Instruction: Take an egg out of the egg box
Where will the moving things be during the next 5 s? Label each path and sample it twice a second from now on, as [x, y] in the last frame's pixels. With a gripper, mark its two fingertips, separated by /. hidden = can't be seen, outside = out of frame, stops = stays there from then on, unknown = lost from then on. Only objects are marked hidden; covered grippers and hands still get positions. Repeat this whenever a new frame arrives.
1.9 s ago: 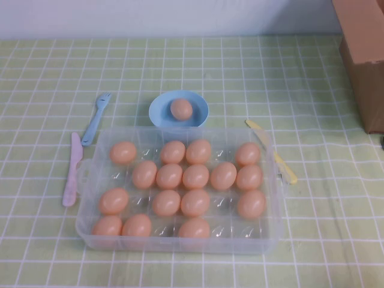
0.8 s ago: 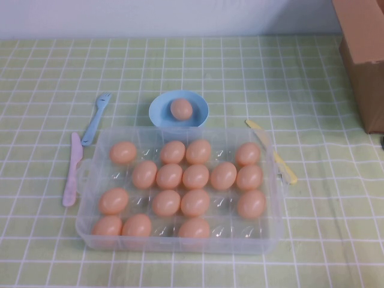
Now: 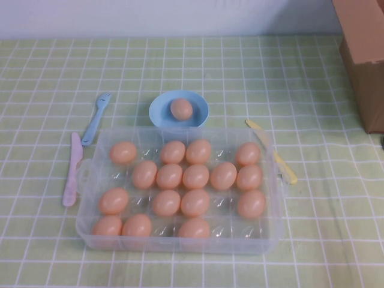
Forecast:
brown egg: [251, 205] [251, 205] [251, 205] [251, 205] [251, 205] [251, 205] [251, 205] [250, 206] [253, 208] [256, 209] [229, 150]
robot's right gripper: outside outside [344, 201]/[344, 201] [247, 196]/[248, 195] [241, 211]/[264, 197] [235, 201]/[261, 191] [235, 205]/[260, 195] [235, 205]/[260, 195] [235, 210]/[259, 200] [241, 212]/[260, 204] [221, 148]/[241, 140]

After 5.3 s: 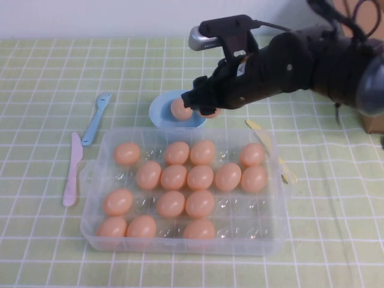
brown egg: [209, 106] [193, 109] [194, 115] [187, 120] [186, 123] stops
robot's right gripper: [193, 102]/[213, 97] [181, 105]/[199, 101] [184, 112]/[201, 108] [180, 112]/[202, 108] [189, 106]/[206, 103] [267, 140]/[268, 140] [353, 239]/[353, 239] outside outside outside outside

